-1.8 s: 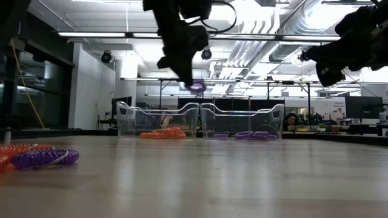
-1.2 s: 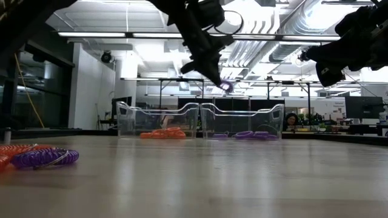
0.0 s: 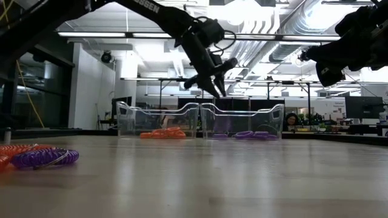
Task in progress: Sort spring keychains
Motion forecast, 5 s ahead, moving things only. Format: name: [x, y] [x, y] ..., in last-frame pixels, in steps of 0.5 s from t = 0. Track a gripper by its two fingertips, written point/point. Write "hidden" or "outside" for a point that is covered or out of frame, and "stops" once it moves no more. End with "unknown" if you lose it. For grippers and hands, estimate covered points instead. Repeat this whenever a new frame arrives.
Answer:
purple spring keychain: [222, 124] [222, 134] stops
robot's left gripper: [219, 99]/[224, 97] [219, 92]/[228, 89] [207, 87]/[207, 87] [197, 84]/[197, 84] [167, 71]/[167, 71] [92, 76]/[92, 76] [31, 85]/[31, 84] [2, 92]/outside [62, 98]/[31, 97] [69, 121]/[29, 125] [72, 139]/[31, 146]

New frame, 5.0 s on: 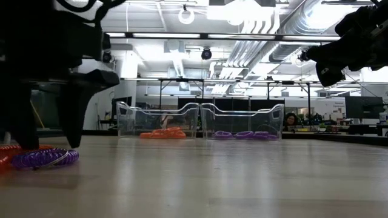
orange spring keychain: [22, 151] [22, 151] [20, 150] [23, 125] [74, 94] [120, 86] [152, 88] [157, 102] [158, 119] [159, 131] [159, 131]
robot's left gripper: [72, 139]/[31, 146] [57, 155]/[26, 158] [38, 158]/[35, 158] [32, 127]/[31, 127] [90, 84]/[90, 84] [144, 90]/[144, 90] [155, 90]/[155, 90] [147, 98]/[147, 98] [149, 110]/[153, 109] [154, 108]/[162, 106] [156, 95]/[158, 94]

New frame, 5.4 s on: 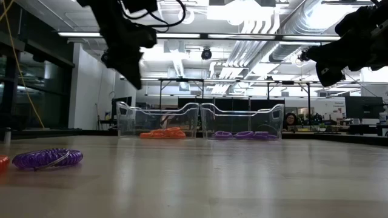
purple spring keychain: hidden hidden hidden hidden hidden hidden hidden [13, 117] [107, 94] [185, 77] [206, 84]
robot's left gripper: [140, 88]/[140, 87] [89, 73]/[89, 73] [19, 71]/[19, 71] outside outside outside outside outside [113, 74]/[113, 74] [182, 78]/[182, 78] [213, 87]/[213, 87]

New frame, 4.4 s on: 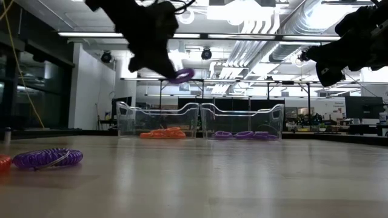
purple spring keychain: [181, 76] [202, 83] [223, 89] [224, 109] [220, 131] stops
robot's left gripper: [175, 76]/[175, 76] [209, 85]/[209, 85] [219, 89]/[219, 89] [218, 97]/[222, 97] [219, 97]/[227, 95] [214, 92]/[214, 92] [196, 85]/[196, 85] [146, 87]/[146, 87] [90, 93]/[90, 93] [46, 107]/[46, 106] [42, 126]/[43, 120]

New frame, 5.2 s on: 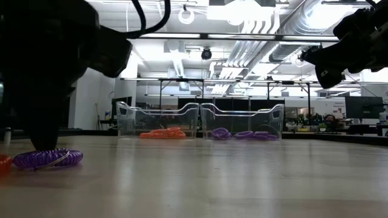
purple spring keychain: [48, 159] [52, 160] [44, 158] [65, 155] [109, 102] [179, 82] [204, 81] [216, 90] [222, 95] [241, 123] [251, 134]
robot's left gripper: [43, 138]/[44, 133] [45, 160]/[47, 160] [42, 163]/[42, 163] [65, 141]/[65, 141] [113, 88]/[113, 88] [175, 74]/[175, 74] [202, 77]/[202, 77] [215, 85]/[215, 85] [220, 90]/[221, 90] [219, 90]/[224, 89] [212, 79]/[212, 79]

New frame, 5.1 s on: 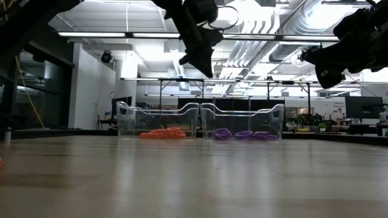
robot's left gripper: [211, 78]/[211, 78] [196, 75]/[196, 75] [175, 48]/[175, 48] [122, 51]/[122, 51] [25, 104]/[25, 104] outside [27, 111]/outside [30, 121]/outside [25, 145]/outside [30, 168]/outside [4, 175]/outside

